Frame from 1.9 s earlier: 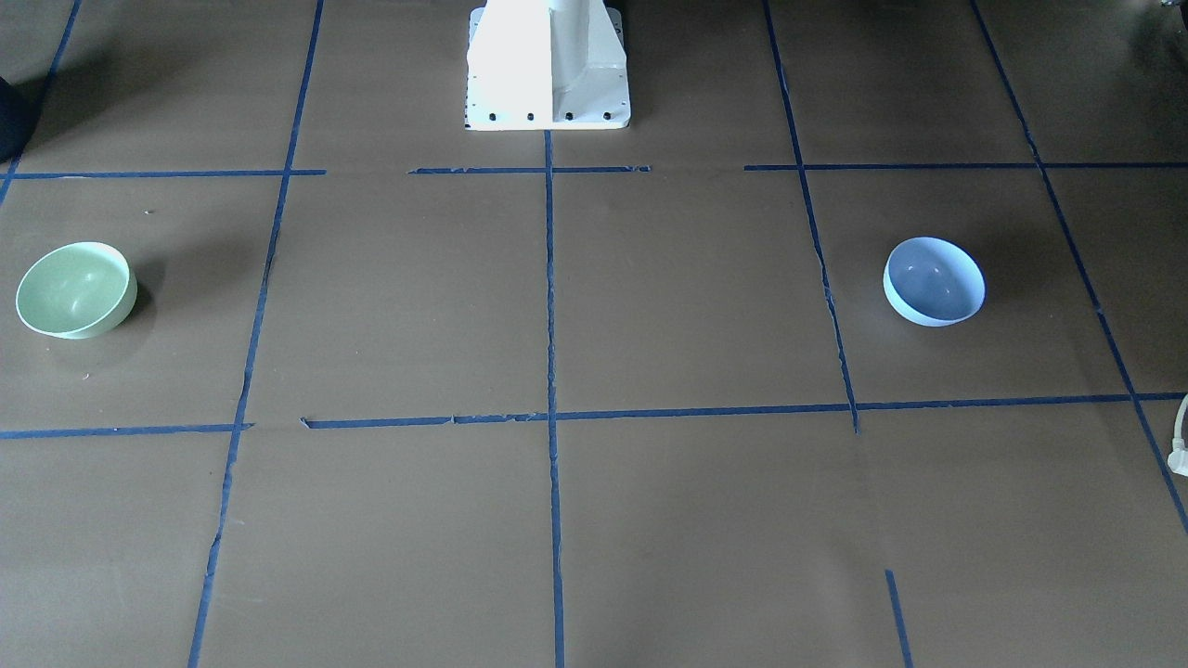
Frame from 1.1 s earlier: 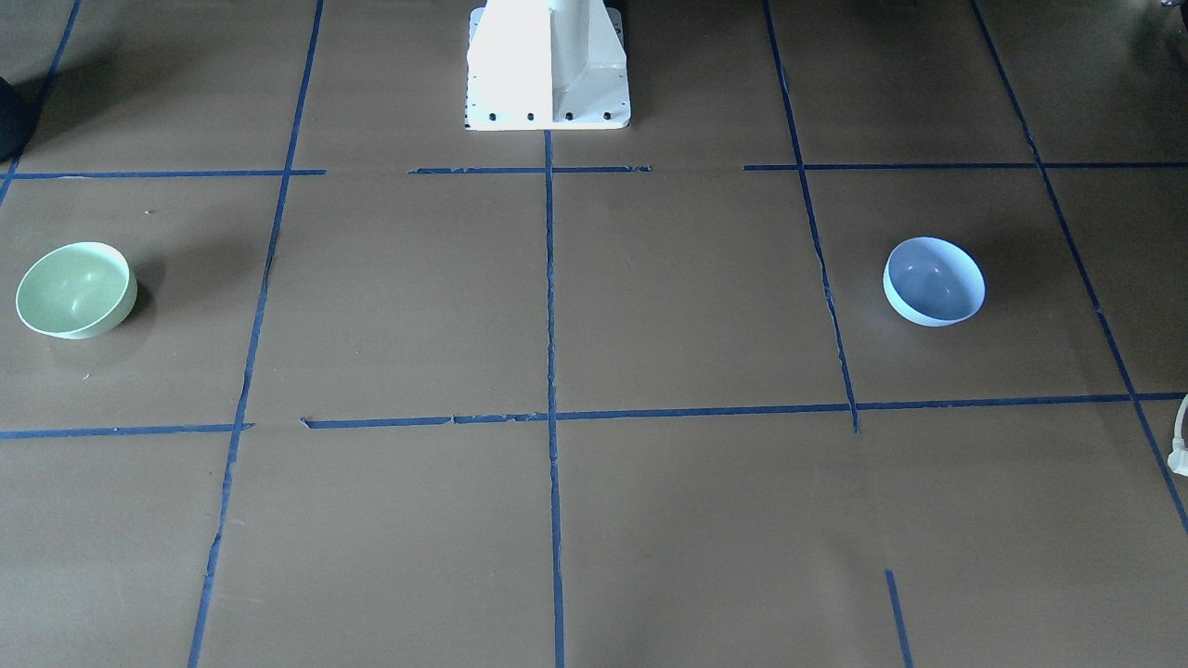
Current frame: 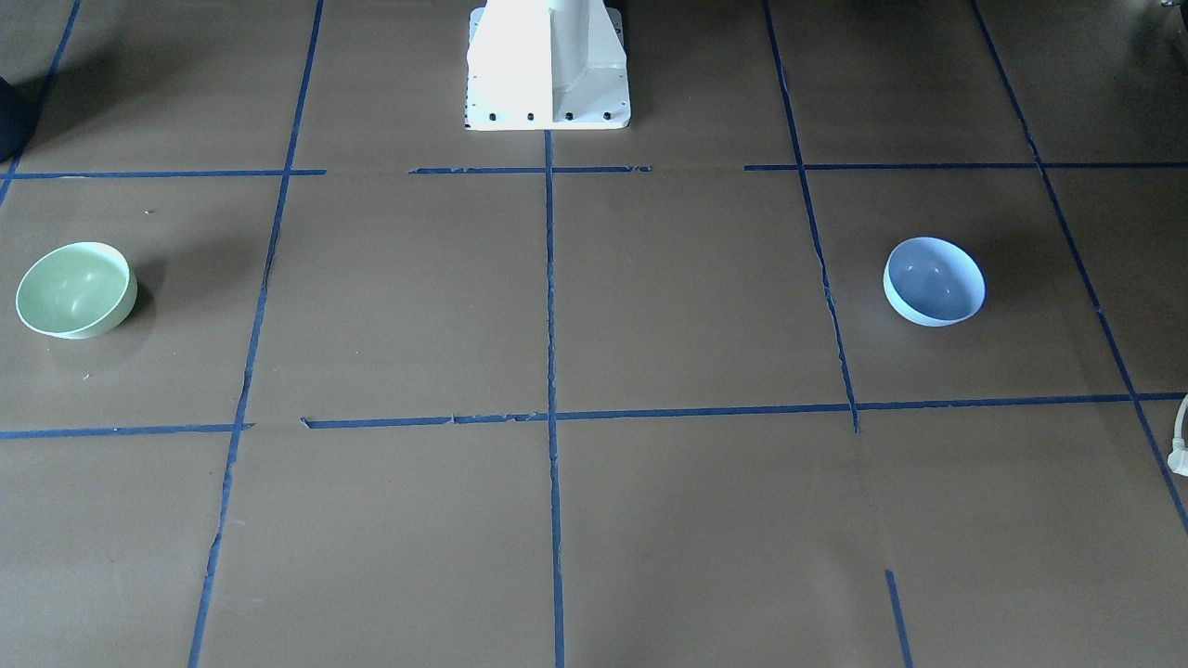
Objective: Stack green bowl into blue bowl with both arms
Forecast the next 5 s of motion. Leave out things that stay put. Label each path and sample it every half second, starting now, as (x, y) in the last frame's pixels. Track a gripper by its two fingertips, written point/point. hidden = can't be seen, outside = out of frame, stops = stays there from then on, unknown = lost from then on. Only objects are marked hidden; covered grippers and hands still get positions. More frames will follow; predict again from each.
blue bowl: (934, 282) (934, 282) (934, 282) (914, 289) (867, 306) (820, 322) (714, 302) (599, 276) (549, 267) stops
robot's left gripper: outside (1134, 267)/(1081, 271) (1019, 285)/(972, 289) (982, 288)/(941, 292) (946, 292)/(944, 292) (869, 316)/(867, 316) (684, 308)/(681, 309) (593, 272)/(591, 272) (599, 263)/(581, 267) (675, 249)/(616, 265) (785, 202)/(719, 213)

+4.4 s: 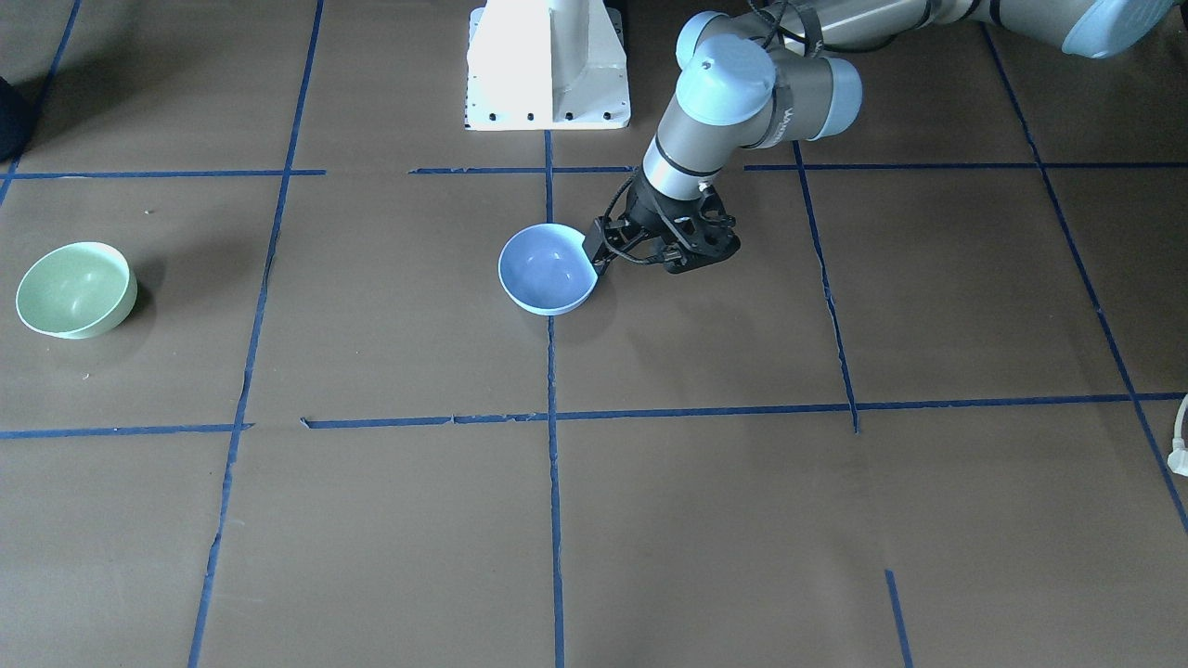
green bowl: (76, 291) (76, 291) (76, 291) (78, 292) (94, 296) (110, 300) (179, 302) (381, 301) (478, 271) (546, 242) (547, 250)
robot's left gripper: (660, 254)/(603, 270) (773, 207)/(707, 218) (829, 194)/(763, 205) (844, 196)/(777, 207) (849, 198)/(782, 209) (847, 200)/(781, 212) (851, 204)/(786, 217) (891, 245)/(824, 257) (1014, 263)/(940, 268) (1045, 272)/(971, 276) (1047, 272)/(972, 276)
robot's right gripper: outside outside (26, 279)/outside (66, 285)/(14, 291) (67, 295)/(43, 297) (70, 298)/(68, 299) (180, 317)/(178, 317) (351, 318)/(349, 318) (487, 277)/(484, 277) (506, 249)/(503, 250) (514, 241)/(506, 243)

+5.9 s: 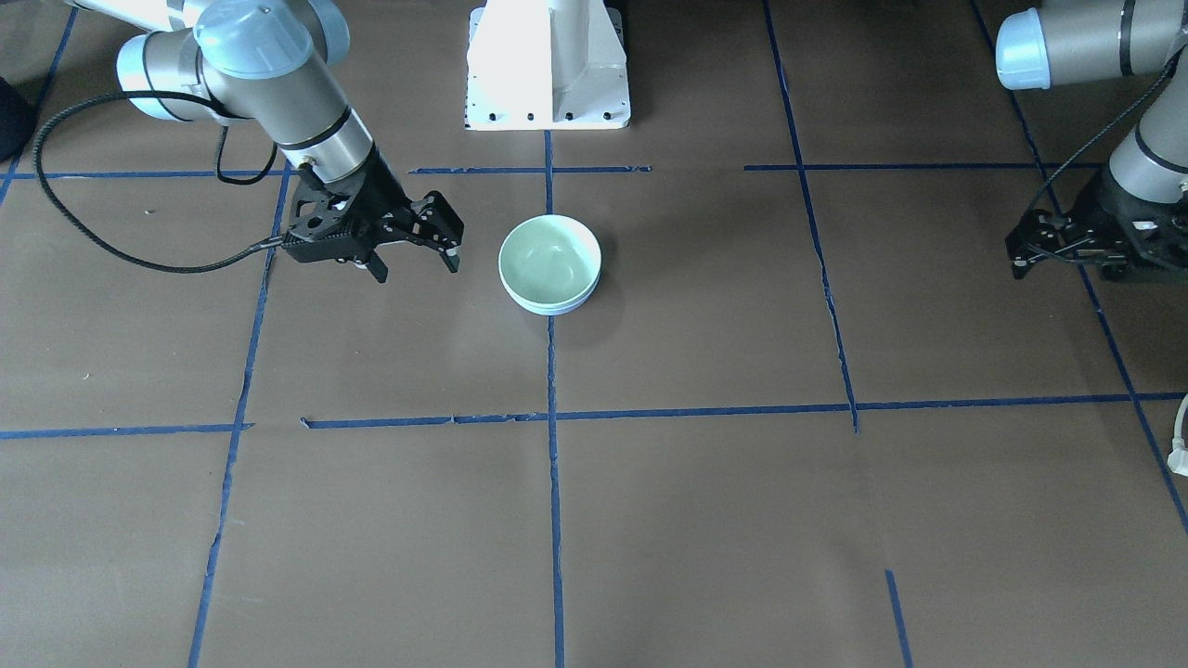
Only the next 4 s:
robot's left gripper: (1088, 276)/(1009, 275) (1184, 273)/(1107, 264) outside outside outside outside outside stops
robot's right gripper: (456, 265)/(392, 275) (287, 283)/(213, 299) (64, 282)/outside outside outside outside outside outside outside

